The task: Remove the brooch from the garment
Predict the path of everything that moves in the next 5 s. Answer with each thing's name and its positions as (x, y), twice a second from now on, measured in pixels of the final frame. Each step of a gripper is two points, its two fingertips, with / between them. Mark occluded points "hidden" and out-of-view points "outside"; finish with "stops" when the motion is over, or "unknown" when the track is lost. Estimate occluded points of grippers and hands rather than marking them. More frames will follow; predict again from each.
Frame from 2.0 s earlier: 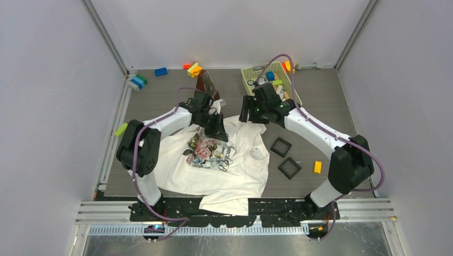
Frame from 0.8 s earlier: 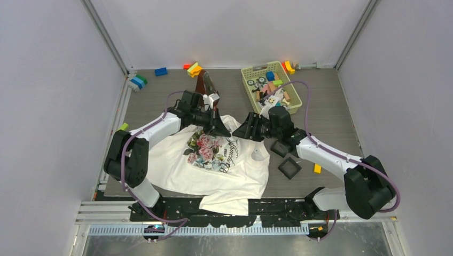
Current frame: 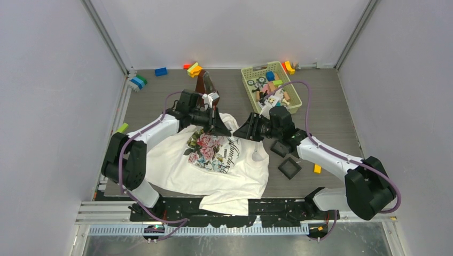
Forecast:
small round brooch: (233, 138) (233, 138) (233, 139) hidden hidden (229, 123) (235, 138) (237, 143) stops
robot's left gripper: (231, 135)/(231, 135) (231, 134)/(231, 134) (230, 135)/(231, 135) (214, 129)/(215, 129) (211, 104)/(212, 104) (227, 130)/(227, 130) (234, 139)/(234, 139) stops
robot's right gripper: (234, 134)/(238, 135) (234, 134)/(237, 135) (234, 135)/(239, 136) (237, 135)/(246, 136) (245, 138)/(254, 139) (248, 137)/(256, 137) (241, 137)/(246, 137) stops

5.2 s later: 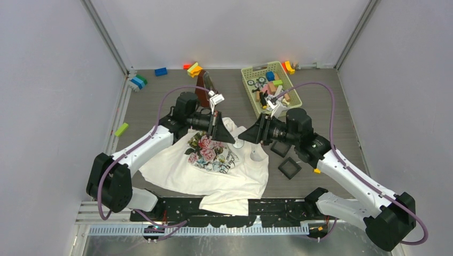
small round brooch: (239, 144) (237, 145) (237, 146) (238, 144) (240, 140) (243, 136) (247, 135) (248, 142) (245, 147) (241, 150) (240, 151)
robot's left gripper: (235, 141)/(235, 141) (235, 142)/(235, 142) (235, 142)/(235, 142) (236, 141)/(236, 141) (238, 137)/(238, 137) (241, 133)/(241, 133) (244, 134)/(244, 134) (245, 139)/(245, 139) (240, 144)/(240, 144) (238, 147)/(238, 147) (236, 148)/(237, 148)
robot's right gripper: (239, 136)/(244, 136) (236, 141)/(241, 141) (237, 142)/(240, 142) (237, 141)/(239, 140) (238, 137)/(240, 137) (241, 133)/(242, 132) (240, 128)/(242, 128) (242, 133)/(244, 133) (240, 140)/(246, 140) (239, 147)/(243, 146) (237, 147)/(241, 147)

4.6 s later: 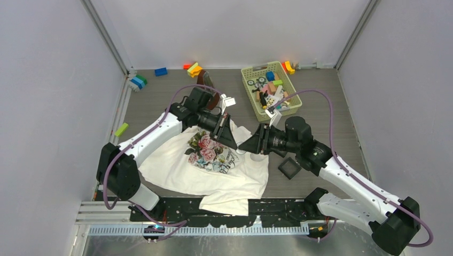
small round brooch: (241, 151) (240, 151) (240, 150) (242, 146) hidden (226, 142) hidden hidden hidden hidden hidden
robot's left gripper: (237, 148)/(237, 148) (236, 147)/(237, 147) (237, 147)/(237, 147) (240, 144)/(240, 143) (238, 141)/(238, 141) (226, 144)/(227, 144) (216, 139)/(217, 139) (217, 140)/(218, 140) (221, 142)/(221, 142) stops
robot's right gripper: (239, 147)/(242, 147) (238, 147)/(241, 147) (239, 147)/(240, 147) (240, 143)/(241, 143) (237, 145)/(246, 145) (258, 143)/(273, 147) (276, 144)/(296, 152) (279, 143)/(298, 152) (272, 142)/(290, 150) stops

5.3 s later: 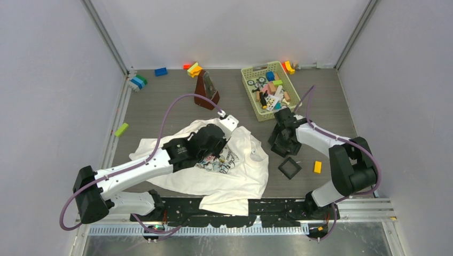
black square display box: (281, 147) (281, 147) (280, 146) (273, 143) (265, 145) (261, 147) (259, 148) (256, 148) (252, 148) stops
robot's left gripper: (223, 141)/(223, 142) (223, 141)/(223, 142) (223, 142)/(224, 142) (226, 145)/(227, 146) (238, 145)/(238, 146) (243, 144)/(243, 145) (245, 145)/(246, 145) (242, 150)/(242, 151) (241, 143)/(241, 144) (244, 145)/(244, 146) (246, 146)/(246, 147)
robot's right gripper: (273, 144)/(289, 152) (274, 145)/(289, 152) (274, 145)/(288, 151) (267, 137)/(281, 144) (259, 143)/(272, 149) (256, 145)/(267, 151) (255, 146)/(265, 153) (253, 142)/(263, 151) (250, 140)/(259, 150) stops

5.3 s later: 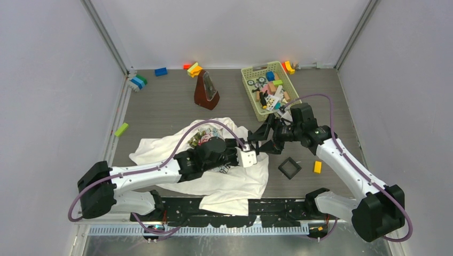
small round brooch: hidden hidden (251, 146) (251, 145) (251, 144) (255, 144) (265, 144) (276, 143) (284, 142) (289, 138) (289, 138)
black square display box: (250, 147) (250, 148) (250, 146) (251, 145) (252, 144) (255, 143) (265, 143) (276, 143) (284, 142) (289, 138) (289, 138)
robot's left gripper: (244, 141)/(247, 153) (240, 138)/(246, 156) (233, 138)/(233, 139) (238, 147)/(239, 147) (245, 148)/(246, 148) (250, 147)/(251, 147) (261, 145)/(261, 145) (266, 145)/(267, 145) (266, 142)/(266, 142) (244, 131)/(247, 133) (192, 132)/(209, 132)
robot's right gripper: (249, 139)/(258, 149) (250, 141)/(259, 150) (253, 142)/(261, 149) (254, 141)/(262, 147) (254, 140)/(261, 146) (253, 140)/(262, 147) (260, 141)/(272, 148) (267, 143)/(282, 148) (279, 138)/(294, 143) (281, 134)/(301, 140) (249, 130)/(266, 130)

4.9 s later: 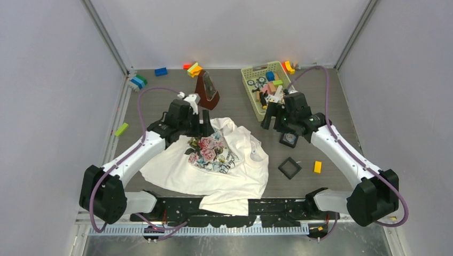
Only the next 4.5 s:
white floral T-shirt: (208, 164) (208, 151) (208, 136) (211, 125) (217, 130) stops
robot's left gripper: (198, 130)/(214, 131) (187, 139)/(200, 139) (182, 120)/(183, 120) (170, 95)/(170, 95) (162, 109)/(182, 103) (149, 139)/(170, 134) (153, 135)/(172, 132) (157, 129)/(176, 129) (158, 125)/(177, 125) (158, 125)/(177, 125)
robot's right gripper: (262, 125)/(280, 128) (226, 141)/(240, 137) (238, 98)/(239, 98) (242, 79)/(243, 79) (260, 82)/(281, 86) (294, 108)/(314, 115) (306, 116)/(326, 124) (304, 117)/(324, 122) (301, 121)/(321, 126) (299, 123)/(318, 128)

